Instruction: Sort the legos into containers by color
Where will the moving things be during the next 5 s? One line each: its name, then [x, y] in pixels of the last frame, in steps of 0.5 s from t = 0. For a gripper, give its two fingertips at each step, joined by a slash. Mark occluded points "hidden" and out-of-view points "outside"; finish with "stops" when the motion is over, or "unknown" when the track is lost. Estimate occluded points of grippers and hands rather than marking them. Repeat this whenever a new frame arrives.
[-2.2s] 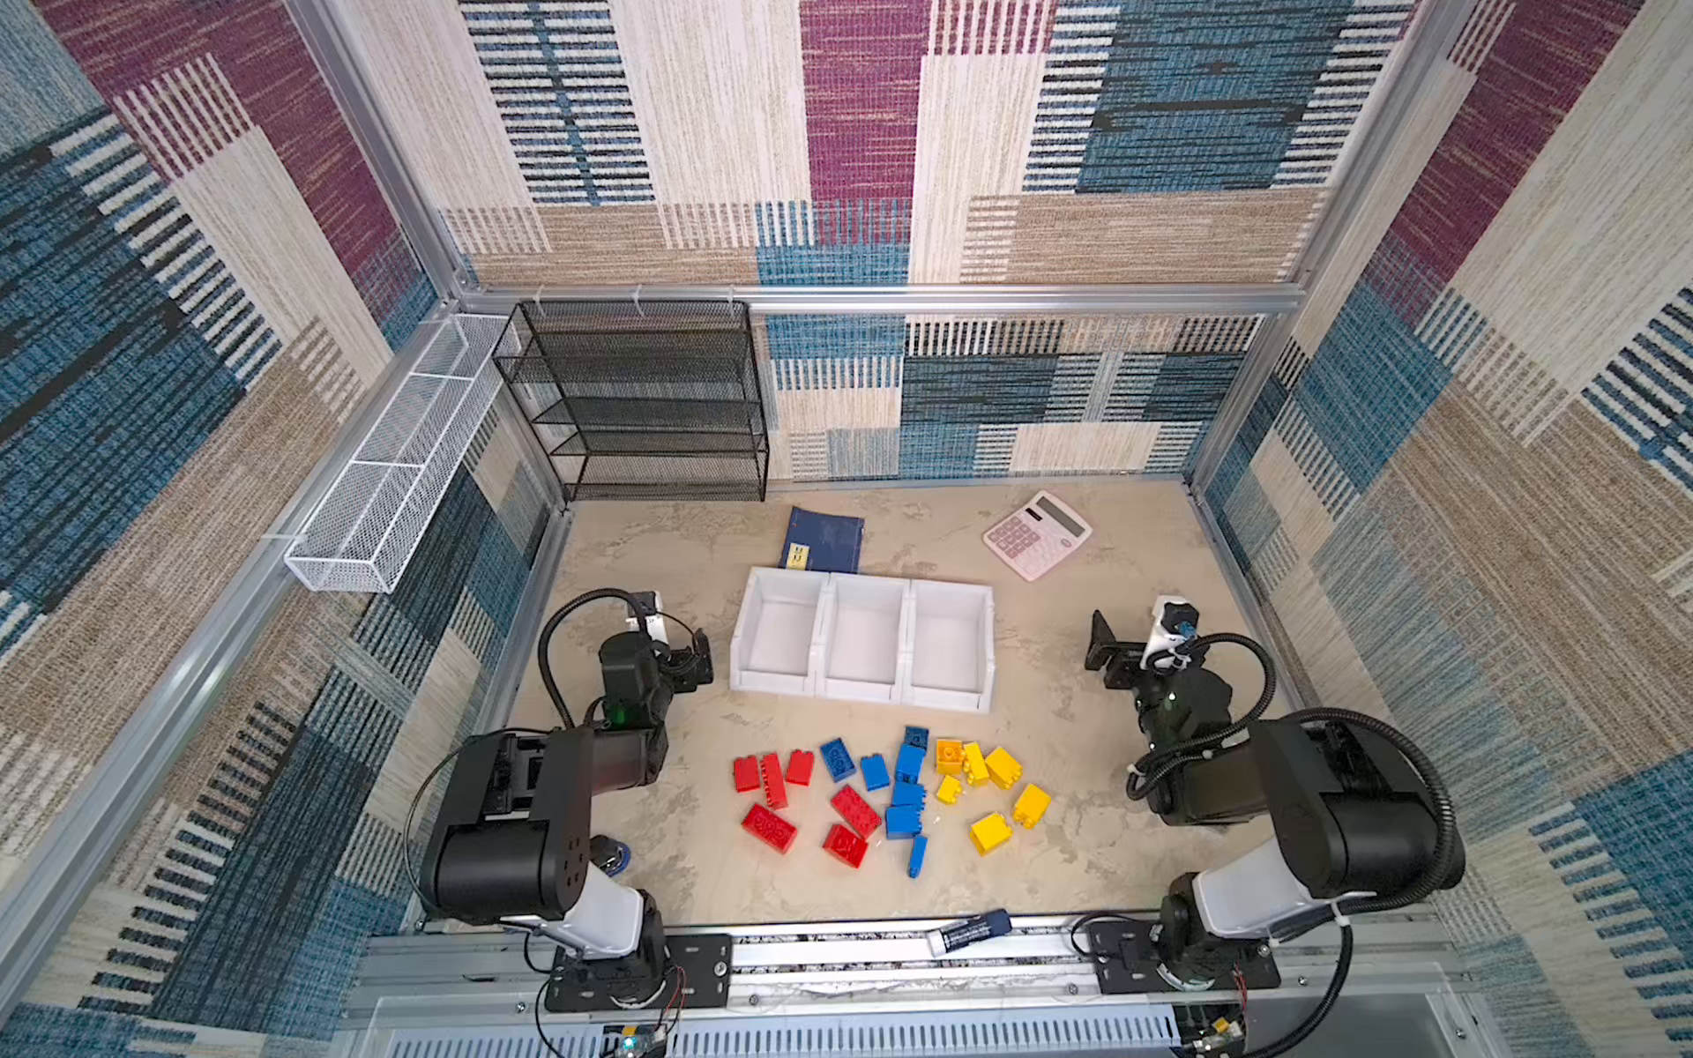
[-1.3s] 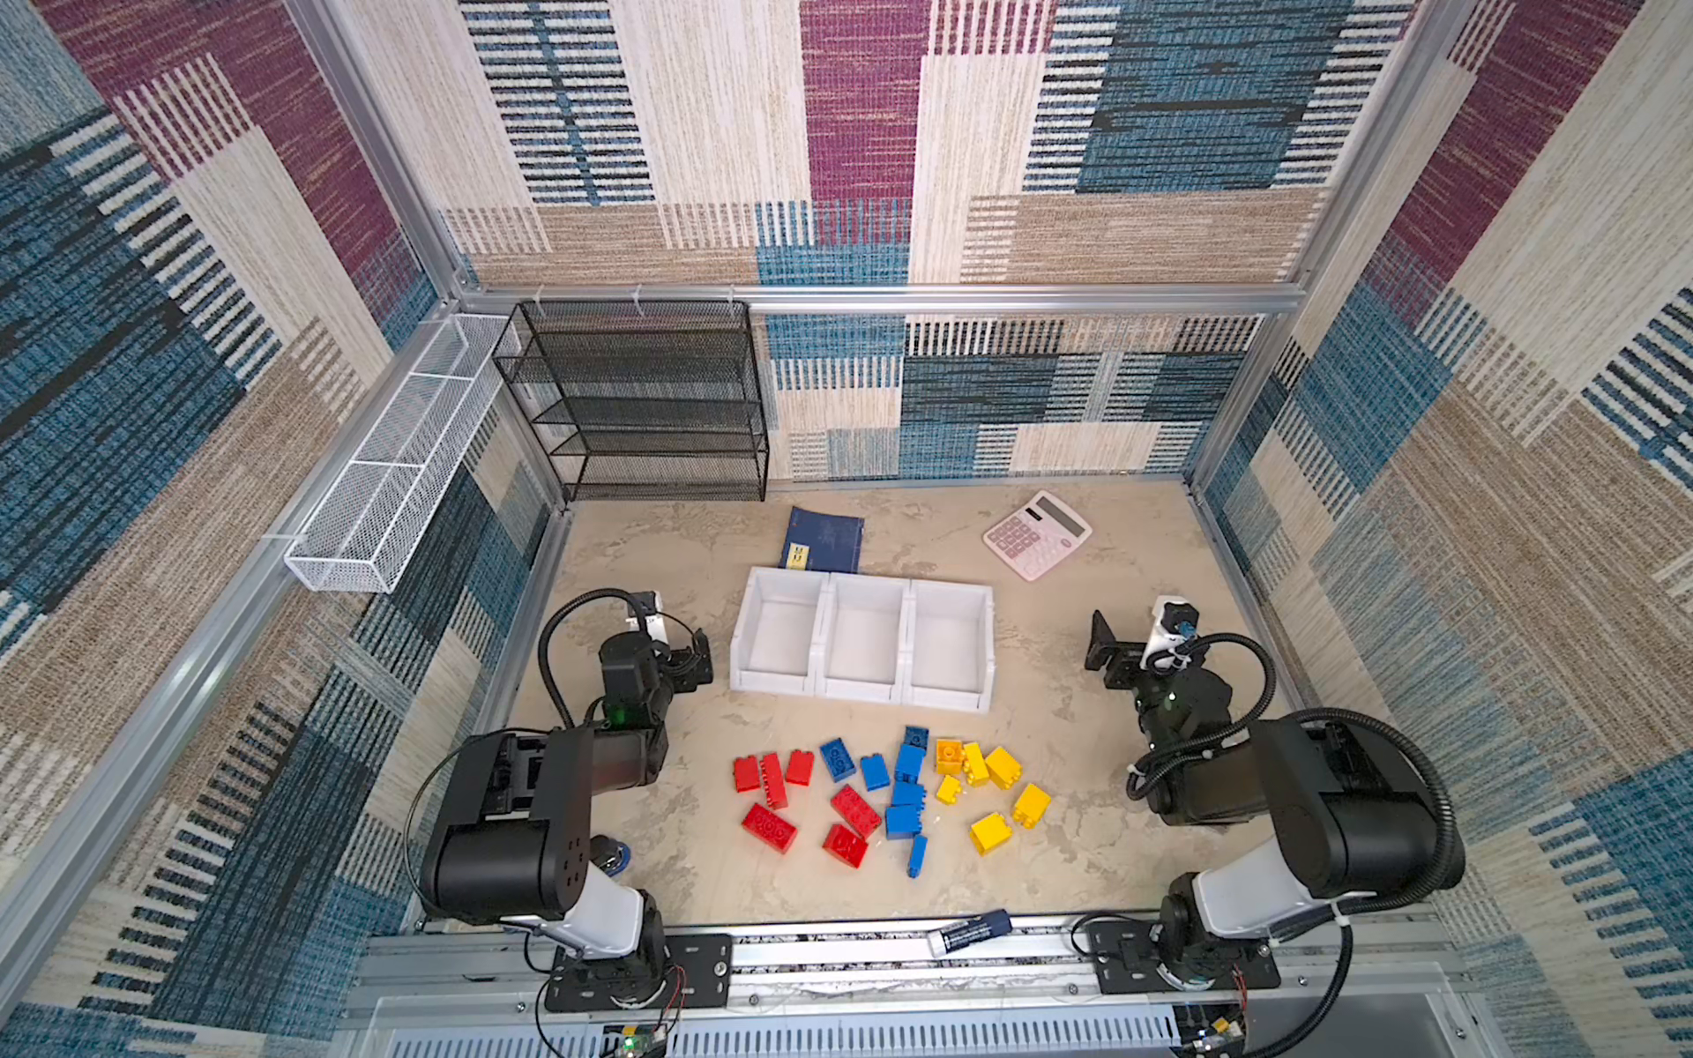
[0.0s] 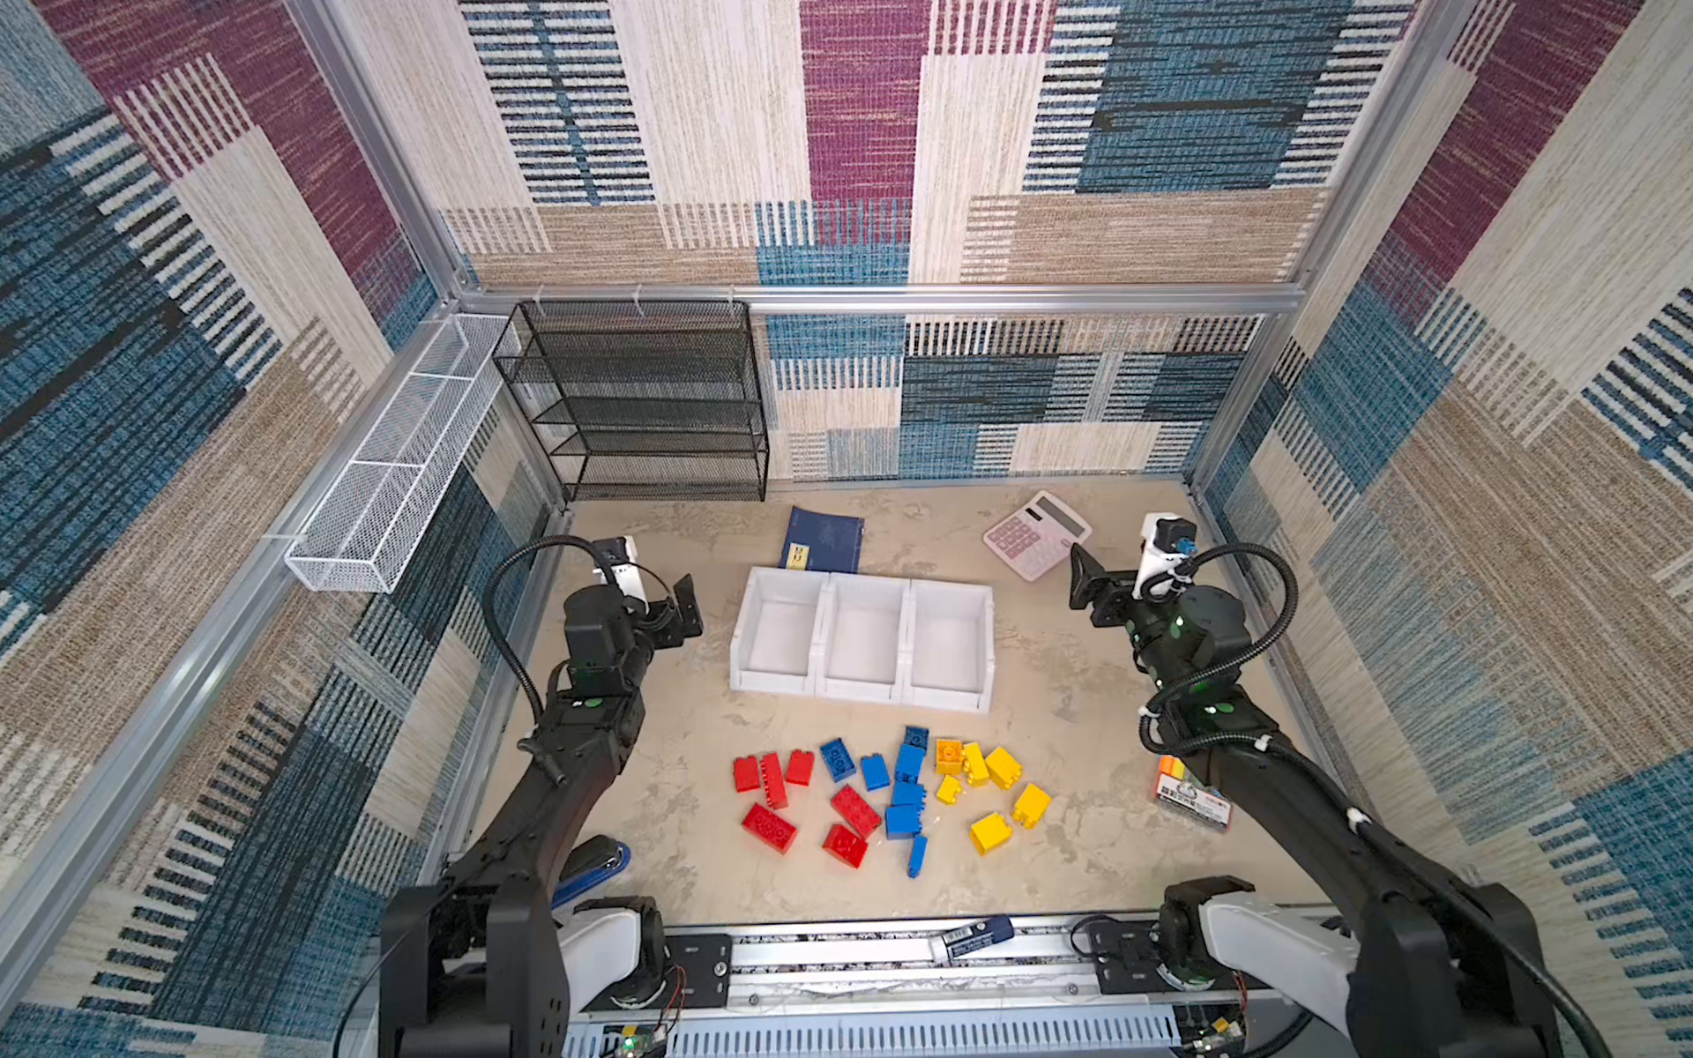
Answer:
yellow lego brick: [947, 756] [947, 756] hidden hidden hidden hidden hidden hidden hidden [960, 669] [960, 669]
robot's left gripper: [623, 590]/[691, 581] [696, 688]/[759, 680] [717, 718]/[778, 710] [721, 726]/[780, 715] [720, 737]/[778, 724] [720, 738]/[777, 725] [721, 744]/[777, 731] [722, 747]/[778, 733] [741, 750]/[788, 741] [760, 761]/[798, 757] [776, 771]/[804, 771]
robot's right gripper: [1073, 548]/[1138, 545] [954, 674]/[1004, 668] [942, 728]/[989, 722] [931, 749]/[971, 741] [934, 756]/[960, 751] [931, 741]/[950, 737] [947, 657]/[966, 654] [931, 658]/[964, 651] [944, 663]/[982, 658] [951, 679]/[989, 675] [949, 679]/[986, 676]

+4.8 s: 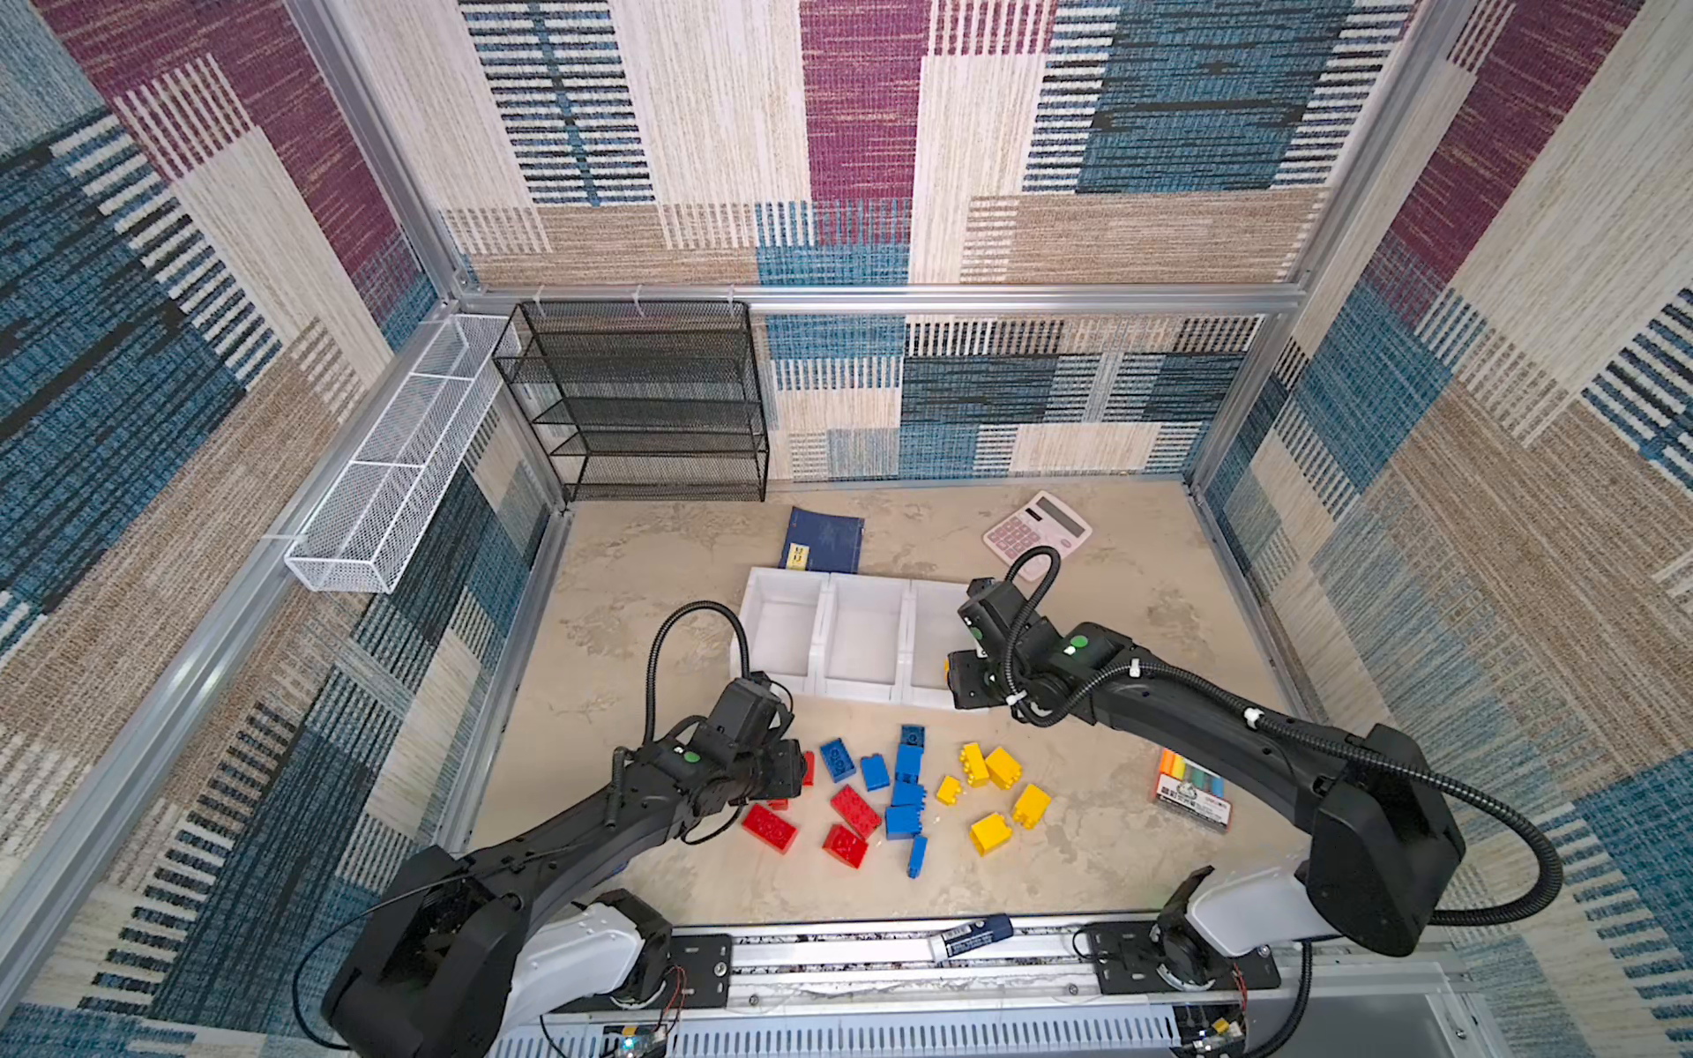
long narrow red lego brick: [772, 778] [775, 778] [777, 715] [781, 643] stops
robot's left gripper: [772, 769]/[805, 767] [778, 770]/[795, 769] [773, 715]/[790, 714] [777, 621]/[792, 619] [779, 624]/[807, 621] [754, 685]/[784, 677] [735, 716]/[766, 705] [735, 726]/[765, 712] [744, 735]/[773, 722] stops
robot's right gripper: [949, 680]/[986, 676] [957, 685]/[993, 683] [958, 684]/[994, 682] [965, 678]/[1001, 678] [971, 682]/[1009, 682] [961, 679]/[998, 678] [934, 700]/[969, 696] [906, 729]/[939, 723] [904, 759]/[940, 755] [901, 765]/[926, 763] [890, 739]/[911, 736]

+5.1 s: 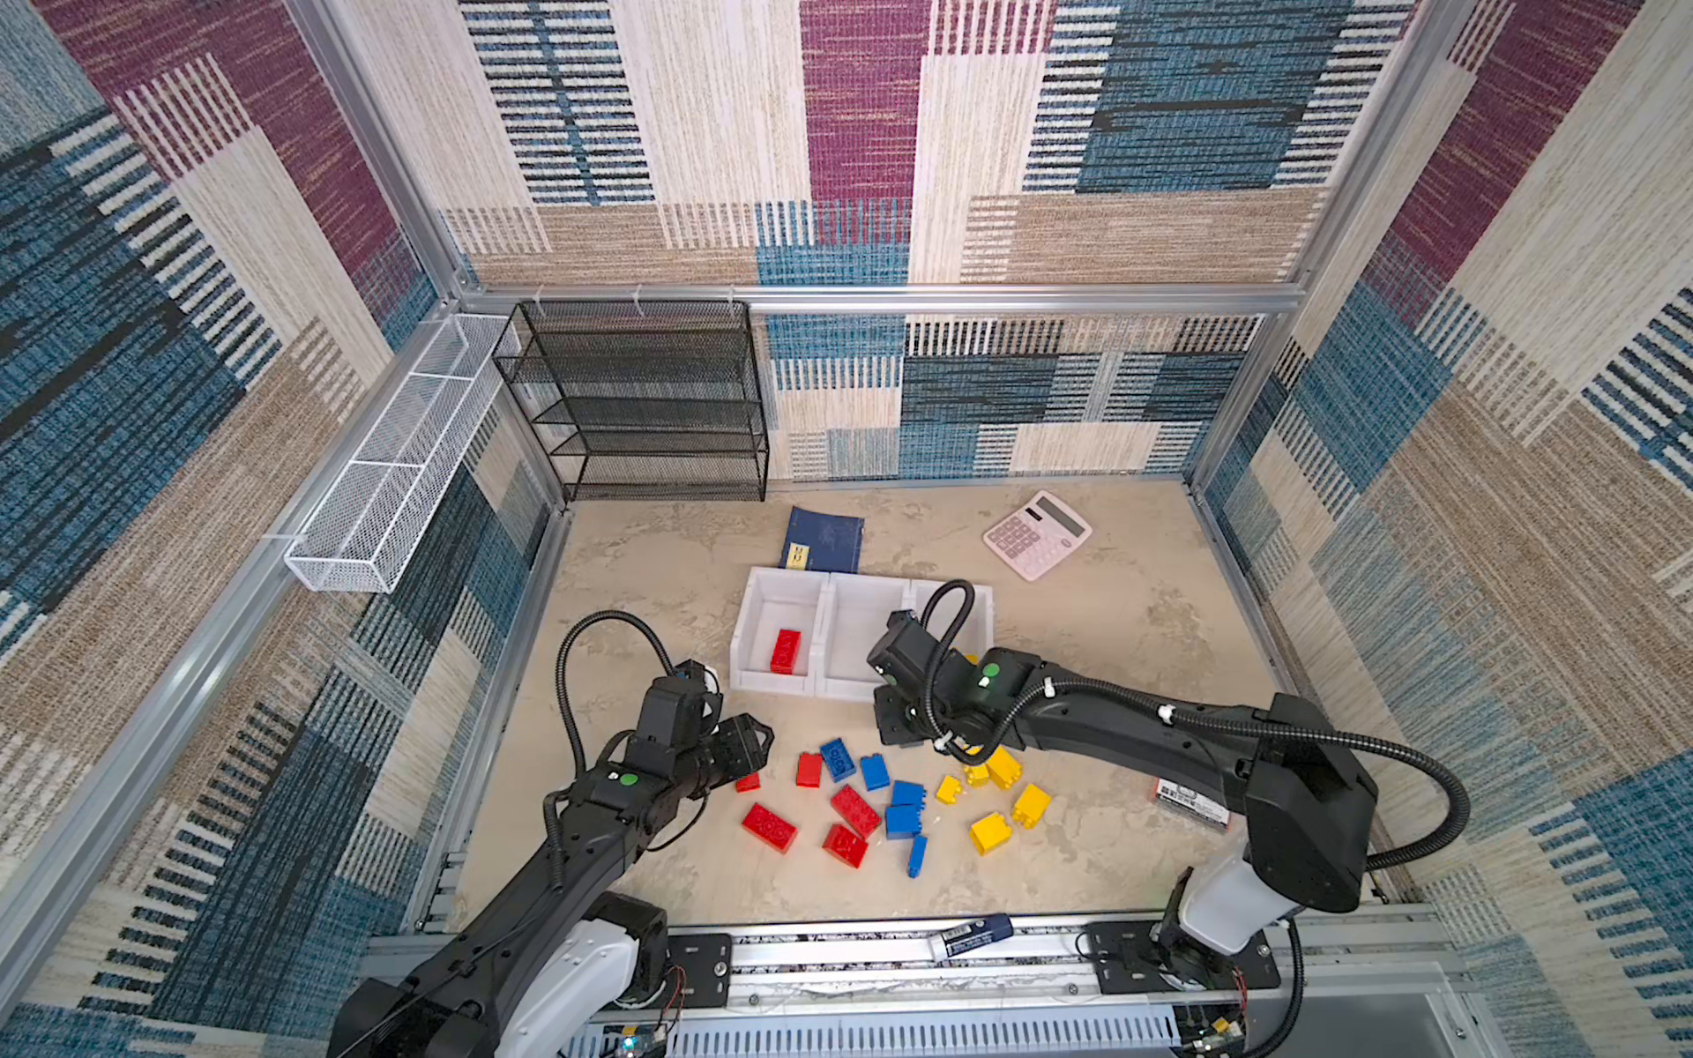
small red lego brick: [746, 772] [746, 772] [746, 772] [746, 772] hidden hidden hidden hidden [780, 661] stops
robot's left gripper: [742, 747]/[772, 734] [738, 747]/[768, 734] [731, 757]/[763, 744] [729, 775]/[765, 762] [729, 782]/[767, 773] [730, 778]/[761, 772] [740, 767]/[760, 764] [769, 644]/[789, 642] [773, 643]/[800, 641] [758, 648]/[793, 644] [716, 712]/[753, 701]
robot's right gripper: [880, 713]/[902, 710] [854, 643]/[874, 639] [844, 646]/[879, 637] [891, 678]/[928, 672] [908, 692]/[944, 687] [905, 687]/[942, 682] [907, 686]/[943, 681] [905, 674]/[942, 669] [919, 675]/[956, 671] [925, 685]/[962, 681] [919, 723]/[953, 713]

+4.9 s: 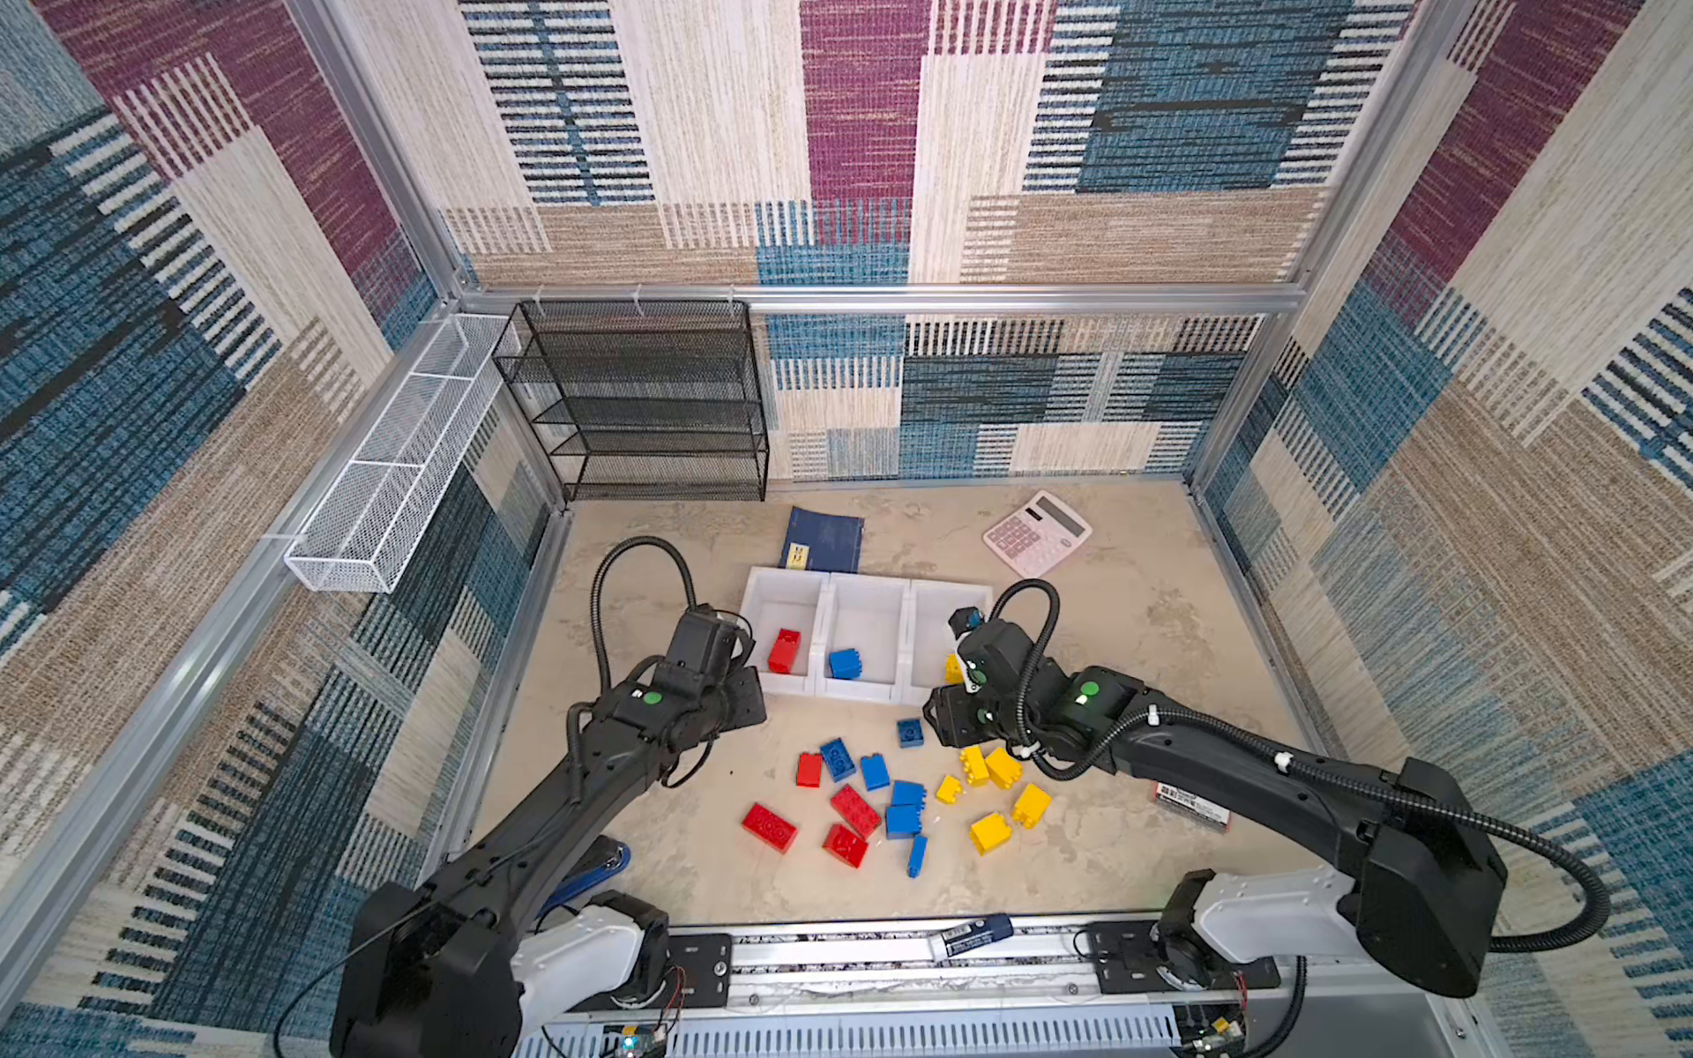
blue rectangular lego brick: [836, 759] [836, 759] [836, 759] hidden hidden hidden hidden [870, 656] stops
robot's left gripper: [723, 701]/[760, 692] [711, 725]/[748, 713] [711, 731]/[748, 719] [709, 740]/[745, 727] [712, 747]/[747, 734] [713, 749]/[748, 734] [709, 759]/[744, 744] [711, 767]/[747, 751] [724, 813]/[765, 792] [747, 840]/[786, 814] [772, 802]/[812, 782]
robot's right gripper: [924, 713]/[960, 705] [882, 745]/[912, 728] [833, 760]/[863, 742] [827, 770]/[855, 753] [829, 772]/[847, 760] [835, 669]/[853, 659] [852, 640]/[872, 631] [854, 636]/[885, 622] [883, 662]/[915, 650] [898, 683]/[931, 674] [901, 687]/[933, 678]

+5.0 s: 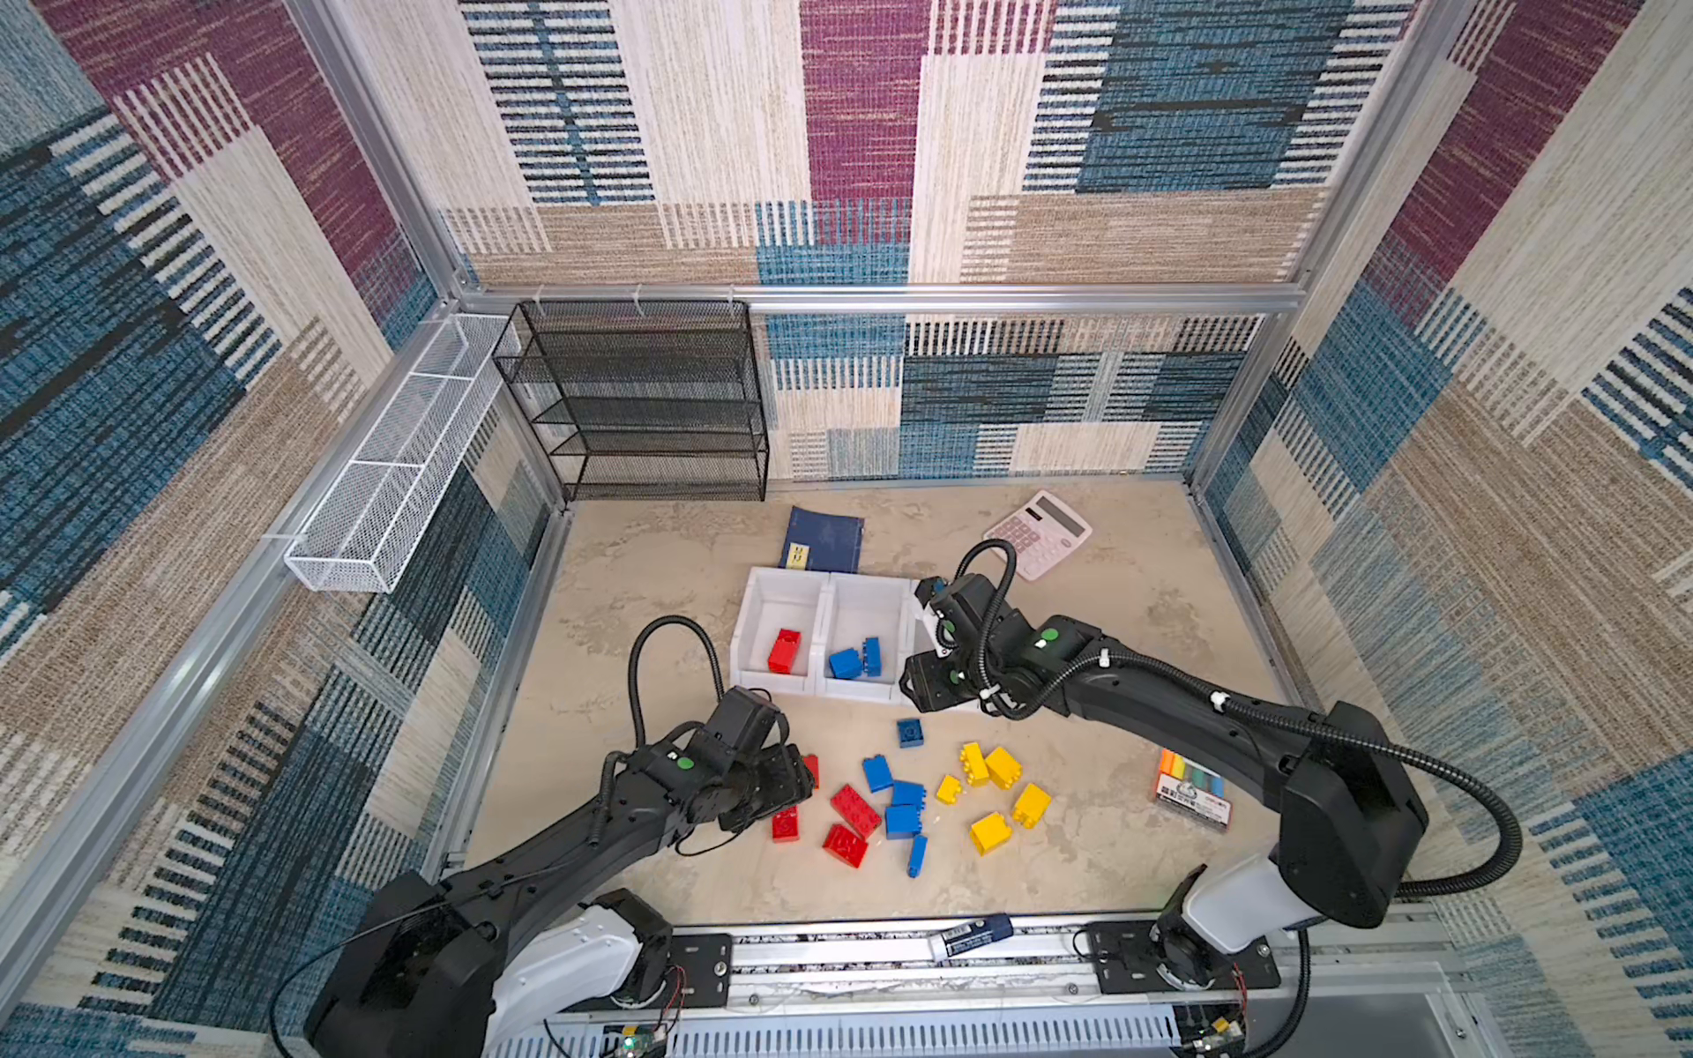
large red lego brick: [786, 815] [790, 817] [786, 755] [780, 677] [784, 639] stops
robot's left gripper: [772, 802]/[812, 782] [776, 813]/[811, 805] [787, 791]/[809, 788] [761, 671]/[782, 668] [774, 630]/[793, 628] [772, 623]/[806, 618] [745, 678]/[781, 669] [727, 729]/[762, 715] [729, 736]/[764, 721] stops
robot's right gripper: [901, 687]/[933, 678] [901, 691]/[934, 682] [904, 697]/[935, 688] [905, 697]/[935, 688] [907, 703]/[937, 694] [904, 704]/[936, 694] [924, 716]/[957, 708] [903, 731]/[934, 722] [899, 737]/[927, 729] stops

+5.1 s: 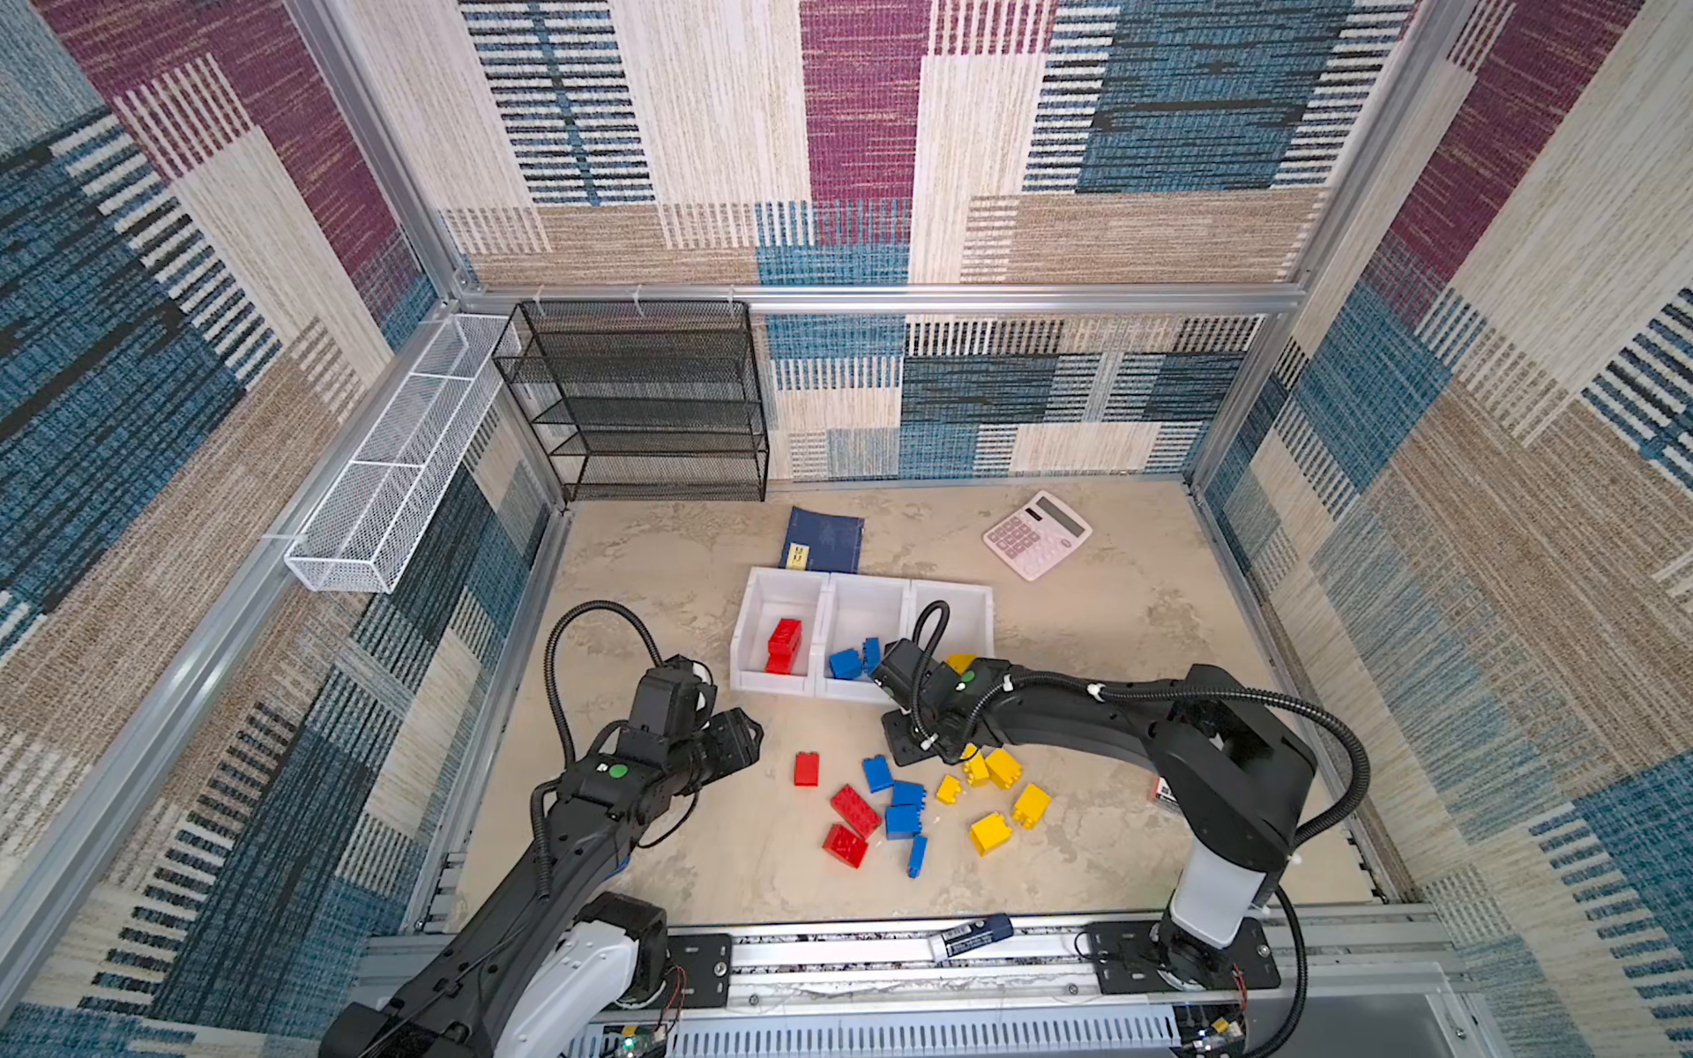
small red lego brick: [807, 767] [807, 767] [807, 767] [807, 767] [807, 767] hidden hidden hidden hidden [778, 643] [778, 643]
robot's left gripper: [727, 747]/[761, 731] [725, 748]/[759, 732] [718, 756]/[753, 739] [721, 769]/[754, 752] [733, 773]/[766, 757] [789, 770]/[825, 764] [800, 768]/[828, 768] [805, 760]/[827, 760] [764, 633]/[785, 630] [756, 617]/[790, 613] [730, 641]/[769, 634]
robot's right gripper: [892, 744]/[919, 736] [891, 732]/[906, 728] [860, 644]/[874, 639] [836, 633]/[868, 623] [863, 645]/[895, 636] [898, 667]/[932, 660] [902, 669]/[936, 662] stops

